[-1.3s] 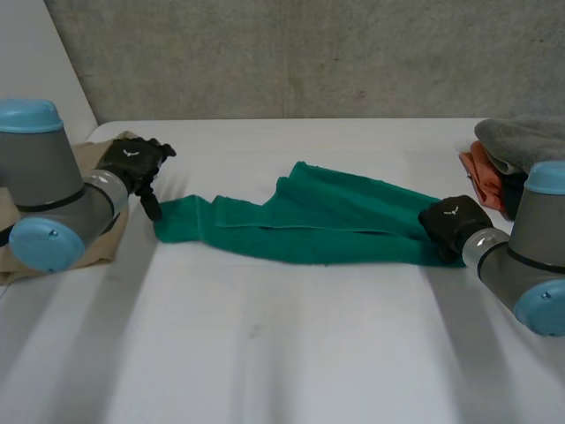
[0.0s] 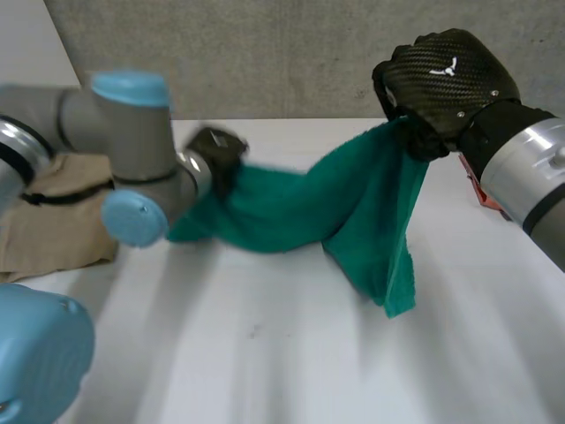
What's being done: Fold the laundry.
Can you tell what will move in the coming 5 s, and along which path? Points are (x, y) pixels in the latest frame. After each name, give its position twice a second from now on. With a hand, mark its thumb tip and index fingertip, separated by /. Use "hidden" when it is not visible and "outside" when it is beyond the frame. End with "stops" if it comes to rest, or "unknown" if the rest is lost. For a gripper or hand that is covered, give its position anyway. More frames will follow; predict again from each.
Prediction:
green towel: (320, 210) (261, 210) (216, 194) (200, 146) (230, 171) (282, 235) (296, 254) (296, 254) (287, 189) (276, 108) (265, 26)
left robot hand: (222, 194)/(245, 148) (176, 135)/(189, 108) (146, 81)/(156, 64) (162, 12)/(175, 4) (136, 77)/(147, 61) (177, 224)/(188, 185) (171, 264)/(193, 215) (175, 270)/(201, 227) (149, 194)/(172, 164) (114, 97)/(132, 82) (79, 0)/(93, 0)
right robot hand: (408, 140)/(392, 119) (381, 203)/(370, 145) (350, 264)/(349, 193) (280, 284)/(283, 223) (366, 182)/(361, 152) (393, 206)/(383, 186) (438, 237)/(423, 176) (427, 256)/(419, 223) (441, 186)/(434, 169) (466, 93)/(458, 85) (490, 0)/(481, 0)

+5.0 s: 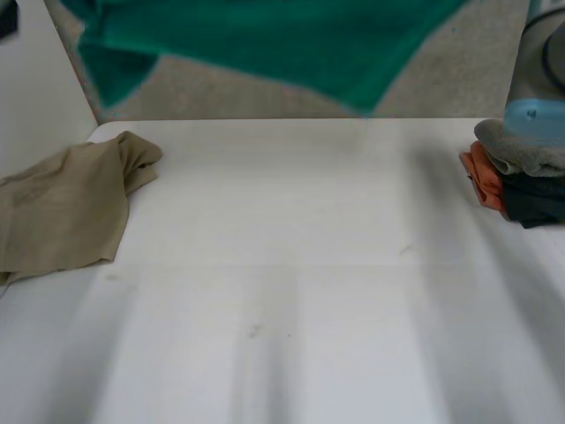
green towel: (265, 26) (278, 122) (290, 217) (290, 217) (292, 211) (295, 206) (299, 204) (300, 205) (301, 205) (304, 253) (302, 214)
left robot hand: (79, 0)/(93, 0) (116, 137)/(128, 123) (126, 286)/(141, 263) (104, 321)/(129, 291) (117, 292)/(143, 256) (133, 263)/(158, 224) (146, 248)/(169, 208) (158, 227)/(179, 191) (167, 213)/(188, 182) (108, 282)/(130, 255) (73, 197)/(89, 174)
right robot hand: (490, 0)/(481, 0) (467, 135)/(457, 112) (458, 269)/(442, 237) (474, 295)/(452, 258) (464, 262)/(443, 227) (455, 228)/(435, 197) (454, 211)/(435, 184) (459, 216)/(441, 188) (463, 215)/(444, 188) (513, 277)/(491, 258) (535, 182)/(519, 164)

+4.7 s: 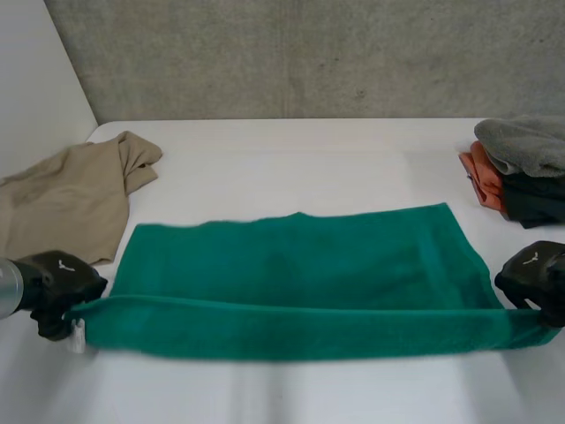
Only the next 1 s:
green towel: (306, 285) (298, 166) (296, 60)
left robot hand: (65, 330)/(88, 305) (78, 108)/(89, 87) (67, 70)/(71, 50)
right robot hand: (546, 320)/(521, 306) (529, 90)/(518, 69) (527, 48)/(518, 28)

